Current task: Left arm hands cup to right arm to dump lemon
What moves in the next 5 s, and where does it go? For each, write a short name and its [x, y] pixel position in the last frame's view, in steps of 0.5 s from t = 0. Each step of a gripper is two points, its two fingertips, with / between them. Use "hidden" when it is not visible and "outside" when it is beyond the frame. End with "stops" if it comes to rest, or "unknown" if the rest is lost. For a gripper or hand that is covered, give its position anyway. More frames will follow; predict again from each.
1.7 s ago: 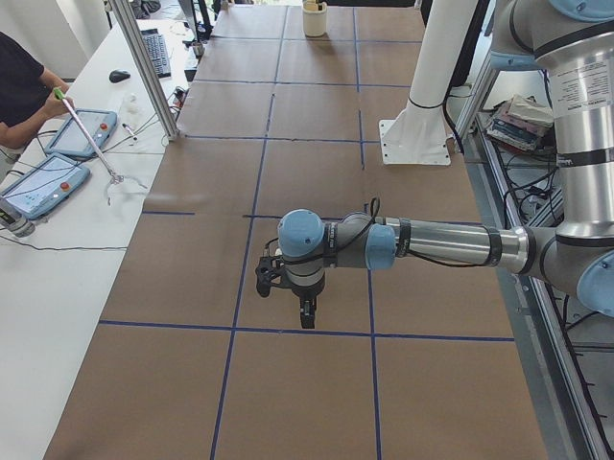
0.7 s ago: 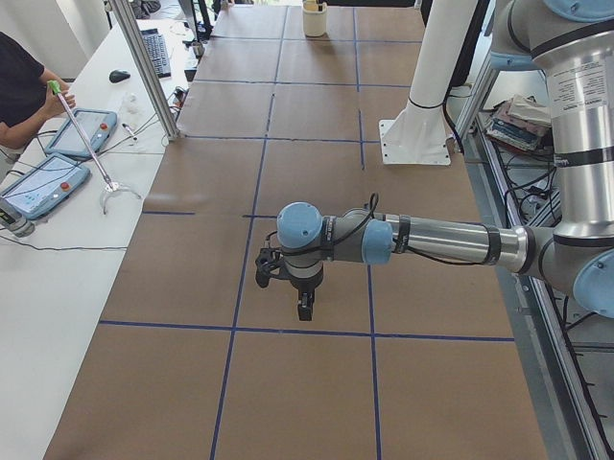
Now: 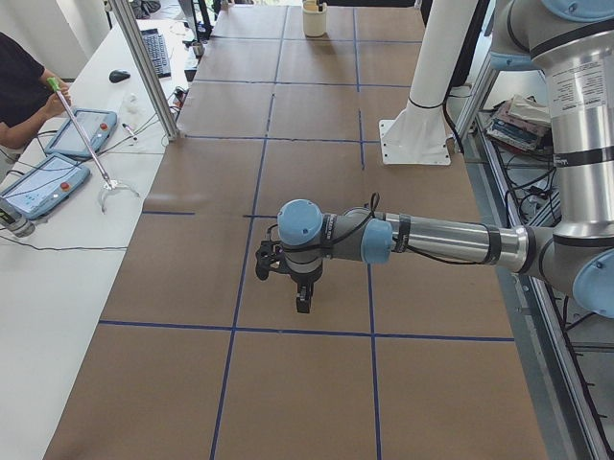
white mug: hidden [296, 263] [296, 263] [296, 263] [295, 256] [289, 204] [283, 152] [282, 122] [279, 108] [281, 100] [285, 93]
robot's left gripper: [306, 306]/[310, 274] [300, 290]/[304, 260] [292, 284]/[296, 256] [291, 281]/[295, 257] [292, 271]/[293, 264] [284, 224]/[284, 222] [285, 159]/[284, 158] [289, 126]/[289, 126] [283, 110]/[283, 109] [281, 99]/[280, 98] [285, 92]/[285, 92]
robot's right gripper: [324, 15]/[322, 9] [324, 16]/[322, 10] [324, 18]/[322, 13] [325, 21]/[322, 16] [325, 22]/[322, 17] [316, 24]/[313, 19] [297, 34]/[292, 30] [288, 58]/[280, 49] [294, 80]/[286, 70] [301, 84]/[291, 75] [306, 87]/[296, 78]

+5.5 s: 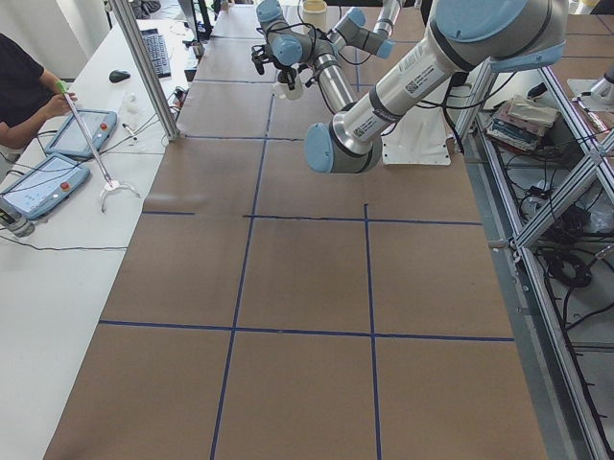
white mug: [290, 86] [296, 84] [299, 82] [299, 79] [299, 76] [297, 54] [297, 28] [303, 15] [308, 2] stops
robot's left gripper: [293, 90]/[292, 89] [299, 86]/[299, 86] [304, 84]/[304, 83] [306, 83]/[306, 81] [303, 82]/[299, 70] [297, 82]/[291, 64] [297, 87]/[291, 69] stops
robot's right gripper: [308, 89]/[298, 79] [308, 90]/[297, 80] [308, 90]/[297, 80] [308, 90]/[298, 81] [307, 89]/[298, 79] [301, 72]/[295, 63] [289, 42]/[286, 34] [295, 19]/[294, 14] [307, 4]/[308, 6] outside/[317, 6] outside/[319, 6]

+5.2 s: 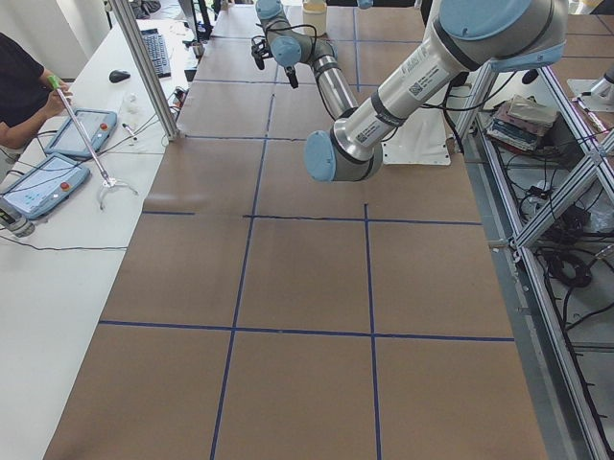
white mug: [312, 1] hidden hidden hidden hidden hidden hidden [290, 8] hidden hidden hidden
robot's left gripper: [296, 88]/[290, 70] [296, 88]/[290, 70] [296, 88]/[290, 70] [295, 89]/[289, 70] [295, 89]/[289, 70] [295, 88]/[289, 69] [294, 87]/[288, 68] [292, 86]/[286, 68] [288, 86]/[282, 67] [286, 86]/[280, 67] [283, 85]/[277, 66]
robot's right gripper: outside/[320, 5] outside outside outside outside outside outside outside/[276, 8] [263, 9]/[271, 27] [265, 28]/[270, 40] [267, 43]/[269, 48]

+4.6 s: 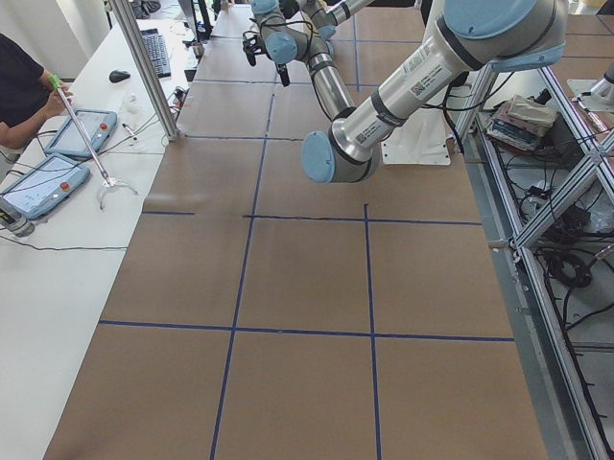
white mug: hidden hidden [278, 67] [289, 75] [300, 83] [300, 83] [300, 83] [300, 83] [299, 82] [297, 87] [294, 118]
robot's left gripper: [286, 86]/[280, 67] [283, 84]/[276, 66] [281, 82]/[274, 63] [282, 80]/[275, 61] [290, 81]/[282, 64] [299, 86]/[293, 71] [304, 90]/[298, 77] [303, 89]/[302, 87] [304, 87]/[303, 86] [297, 85]/[297, 84] [298, 124]/[298, 123]
robot's right gripper: [265, 30]/[270, 41] [268, 44]/[269, 49] [281, 67]/[279, 64] [300, 91]/[295, 84] [305, 97]/[300, 87] [304, 96]/[299, 86] [304, 96]/[299, 85] [305, 96]/[299, 85] [308, 102]/[302, 89] [313, 108]/[306, 95] [301, 101]/[294, 89]

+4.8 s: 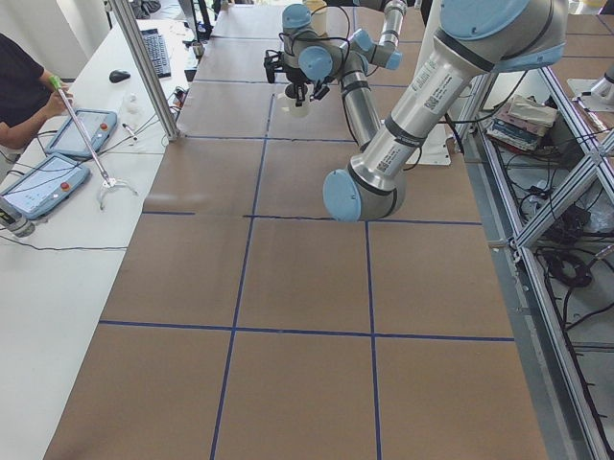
white mug: [296, 102] [292, 152] [288, 202] [284, 252] [285, 256] [286, 259] hidden hidden hidden hidden hidden
robot's left gripper: [298, 107]/[298, 106] [293, 163]/[293, 162] [283, 223]/[284, 222] [282, 260]/[282, 259] [282, 265]/[283, 263] [279, 276]/[281, 252] [273, 286]/[279, 256] [277, 302]/[284, 270] [282, 312]/[287, 279] [281, 308]/[287, 273] [284, 321]/[291, 287]
robot's right gripper: [307, 105]/[300, 93] [285, 82]/[279, 73] [277, 48]/[272, 41] [280, 41]/[275, 35] [281, 40]/[275, 35] [285, 33]/[281, 27] [289, 17]/[286, 10] [310, 16]/[308, 10] [318, 16]/[316, 10] [319, 12]/[317, 5] [319, 11]/[317, 3]

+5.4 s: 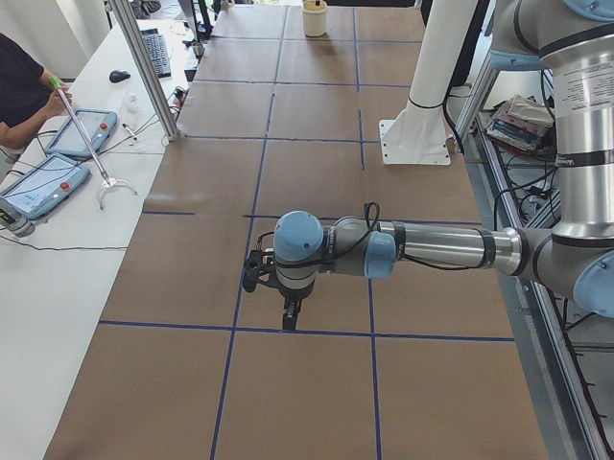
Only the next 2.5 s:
robot's left gripper: [291, 322]/[298, 288] [304, 330]/[308, 295] [311, 329]/[314, 294] stops

